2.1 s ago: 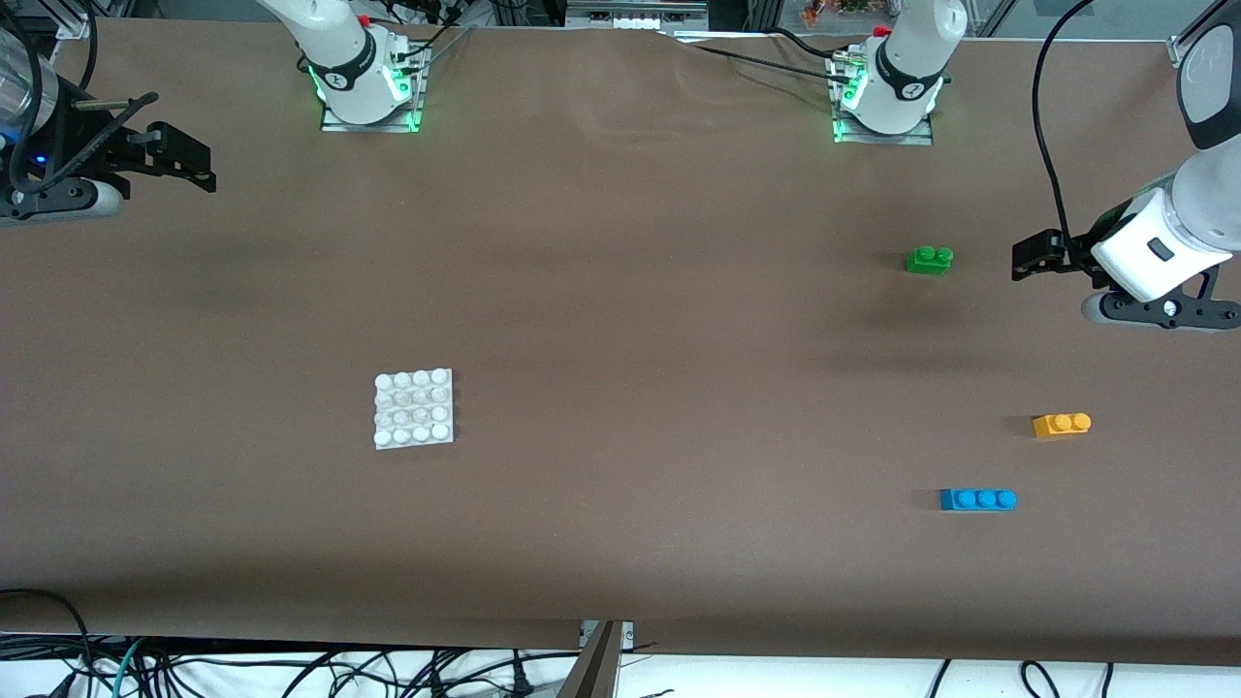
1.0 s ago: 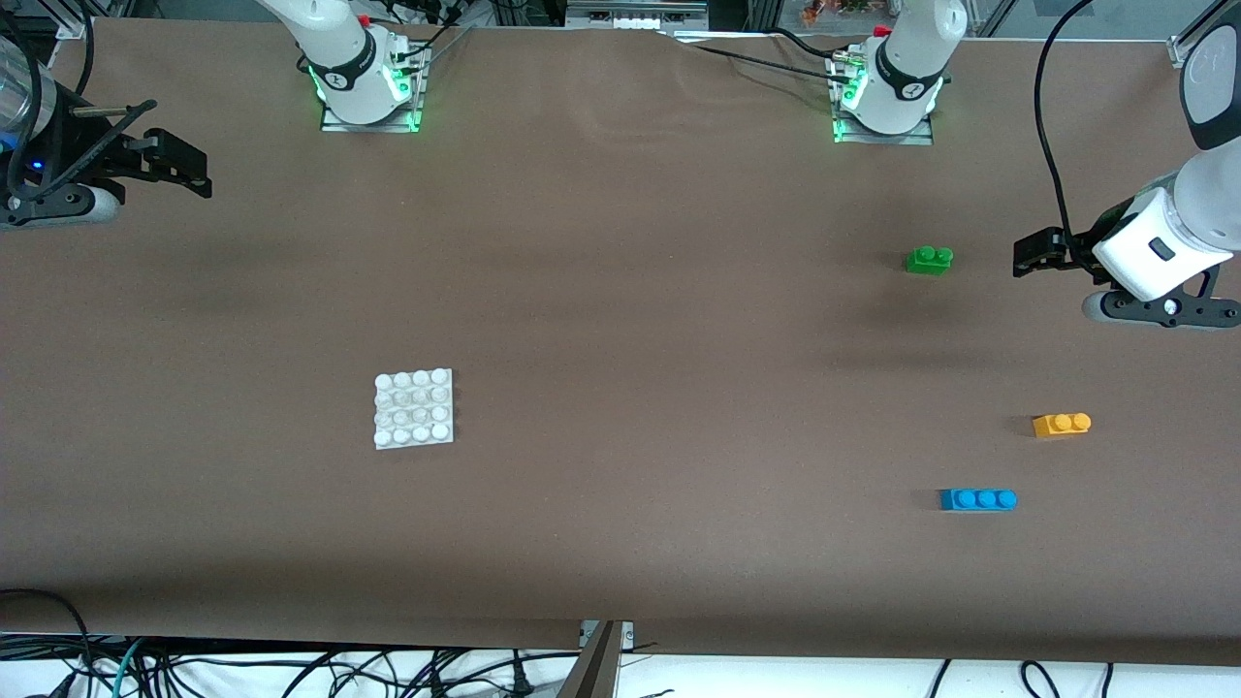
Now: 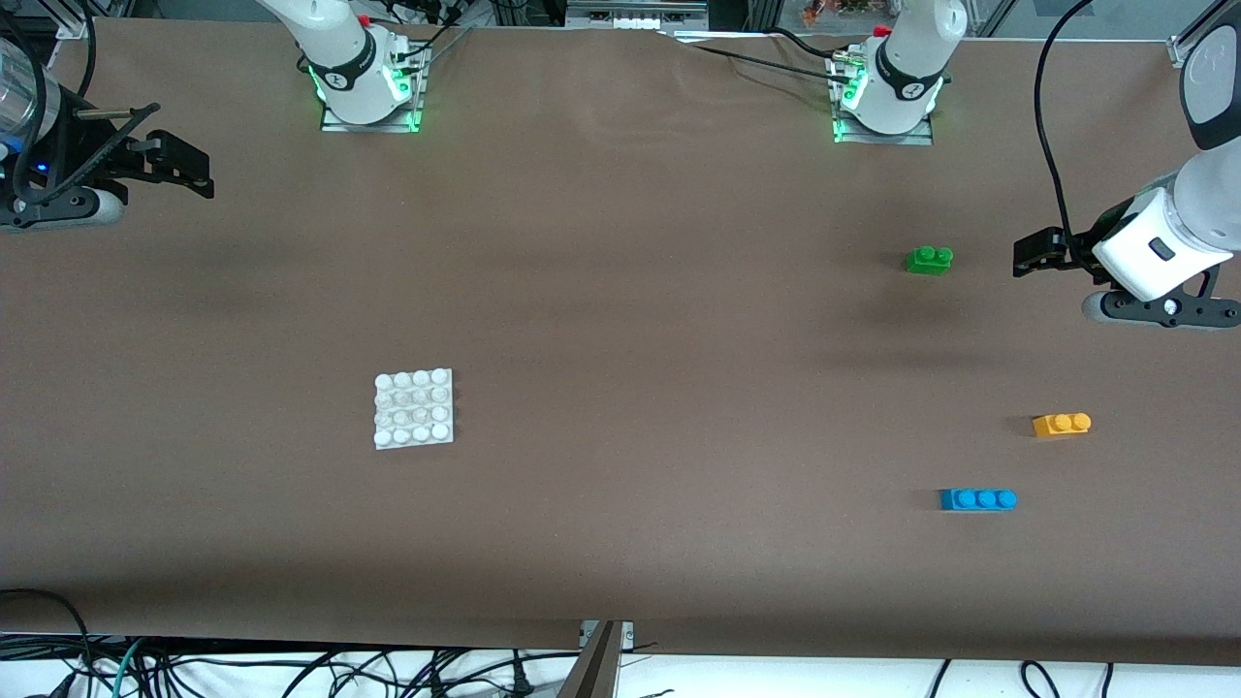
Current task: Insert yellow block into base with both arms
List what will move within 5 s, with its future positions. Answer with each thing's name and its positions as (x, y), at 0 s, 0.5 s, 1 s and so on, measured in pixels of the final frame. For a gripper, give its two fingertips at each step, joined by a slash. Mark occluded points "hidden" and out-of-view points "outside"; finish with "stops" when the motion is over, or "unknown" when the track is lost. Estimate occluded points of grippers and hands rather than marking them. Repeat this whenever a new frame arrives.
white studded base plate: (413, 409) (413, 409) (413, 409) (413, 409) (413, 409) (413, 409) (413, 409) (413, 409) (418, 409) (462, 404) (510, 398)
robot's right gripper: (128, 196)/(207, 190) (132, 197)/(210, 190) (132, 197)/(210, 191) (148, 224)/(224, 218) (243, 320)/(307, 315) (335, 381)/(387, 380) (349, 402)/(399, 402) (360, 411)/(407, 411) (376, 412)/(415, 412) (417, 402)/(456, 404) (471, 397)/(510, 401)

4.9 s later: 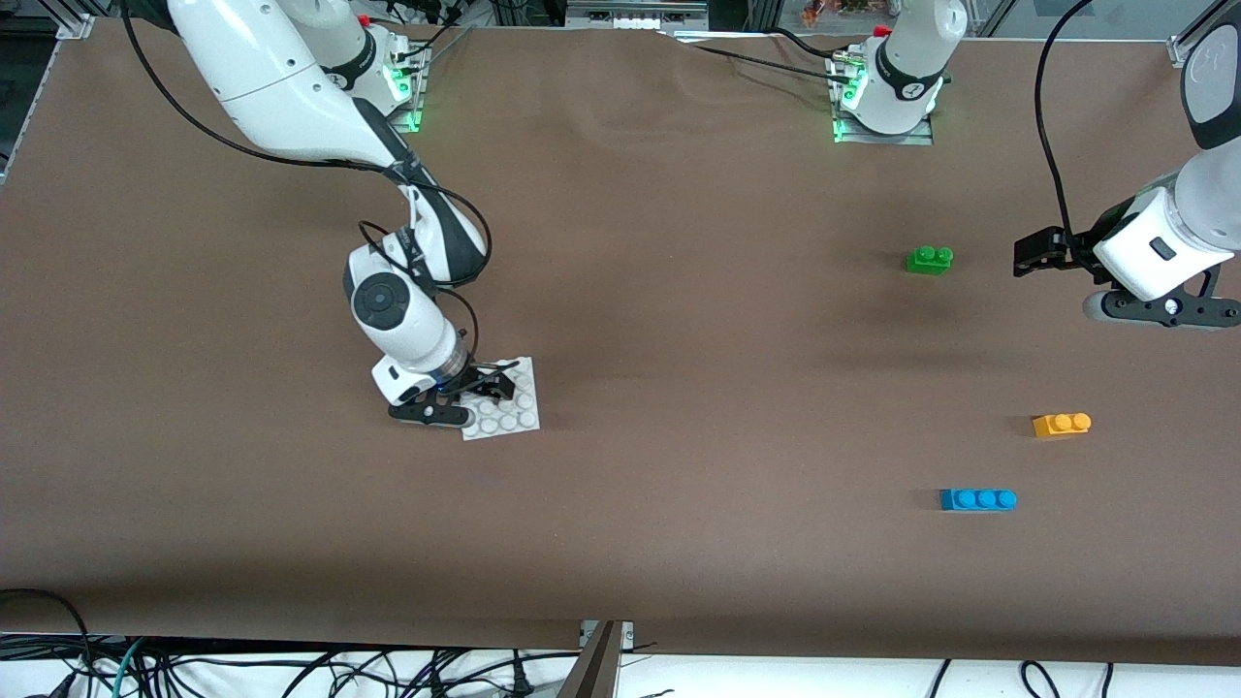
white studded base plate: (498, 399) (547, 395) (603, 392) (649, 385) (672, 376) stops
robot's left gripper: (1018, 269)/(1092, 275) (1018, 269)/(1092, 275) (1018, 269)/(1092, 275) (1018, 269)/(1092, 275) (1021, 271)/(1094, 276) (1023, 270)/(1095, 275) (1023, 270)/(1096, 274) (1033, 289)/(1103, 292) (1064, 374)/(1128, 377) (1068, 409)/(1124, 408) (1051, 422)/(1103, 421)
robot's right gripper: (459, 397)/(498, 401) (509, 391)/(548, 397) (561, 388)/(601, 398) (609, 378)/(648, 388) (638, 364)/(676, 375) (644, 360)/(686, 375) (586, 385)/(639, 399) (433, 344)/(495, 352) (231, 253)/(298, 252) (173, 192)/(247, 189) (163, 189)/(239, 187)

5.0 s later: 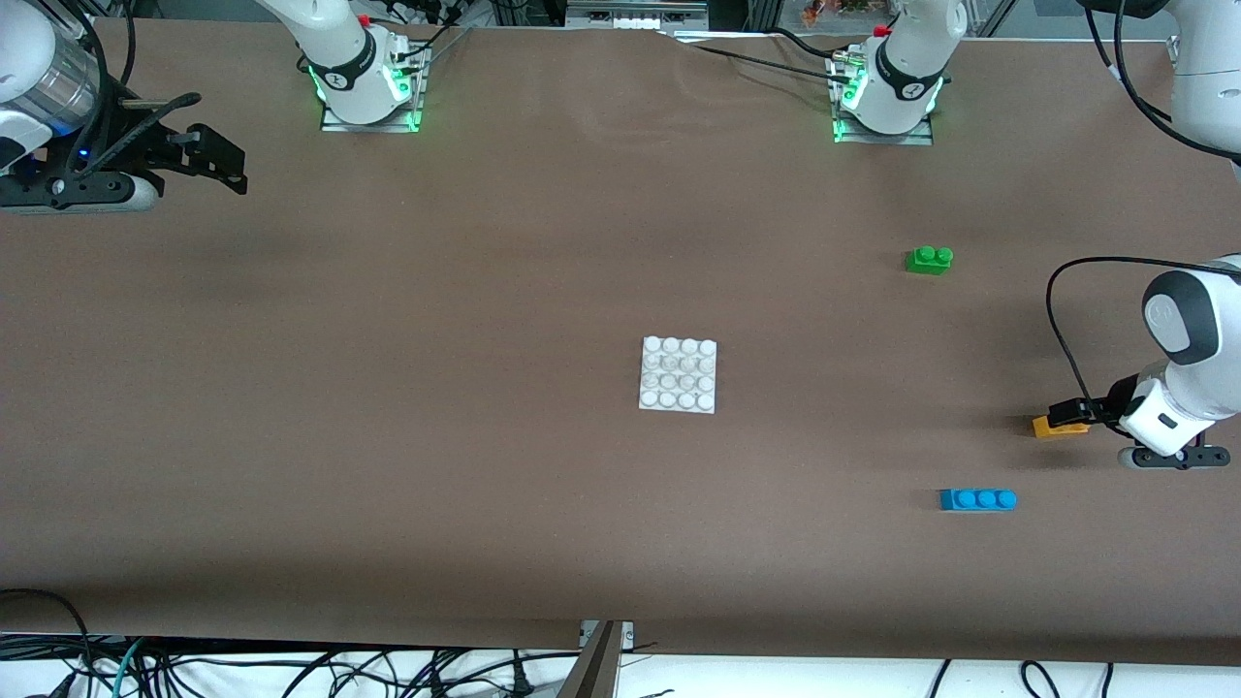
yellow block: (1061, 425) (1061, 425) (1061, 425) (1066, 426) (1073, 428) (1079, 430) (1022, 415) (824, 380) hidden hidden hidden
robot's left gripper: (1052, 422)/(1105, 421) (1047, 422)/(1094, 421) (1049, 425)/(1097, 423) (1045, 425)/(1091, 422) (1052, 427)/(1085, 426) (1069, 432)/(1105, 431) (1018, 413)/(1058, 417) (809, 373)/(849, 380) (703, 343)/(740, 347) (671, 351)/(706, 355) (664, 354)/(699, 357)
robot's right gripper: (164, 189)/(240, 186) (153, 198)/(231, 197) (130, 199)/(212, 200) stops

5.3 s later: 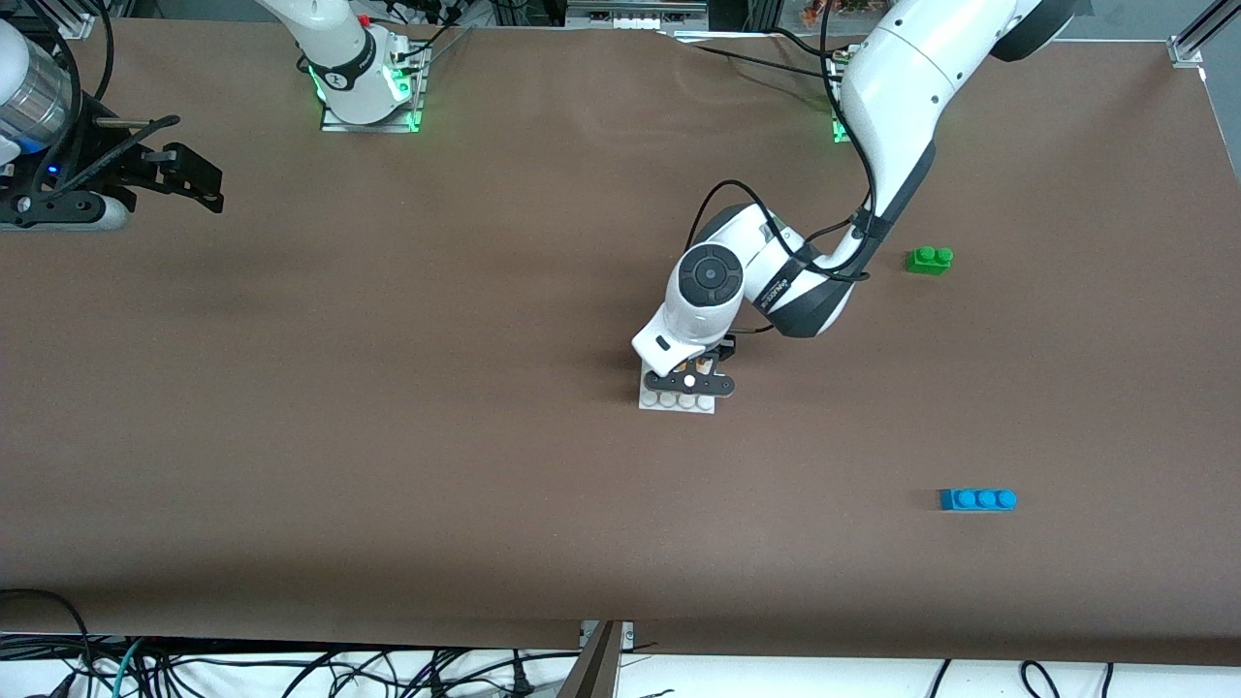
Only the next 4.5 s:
robot's left gripper: (663, 354)/(698, 357) (655, 356)/(689, 360) (662, 354)/(696, 357) (664, 355)/(697, 359) (662, 355)/(696, 359) (660, 354)/(700, 359) (665, 351)/(721, 355) (791, 312)/(864, 313) (935, 266)/(1013, 273) (962, 257)/(1035, 261)

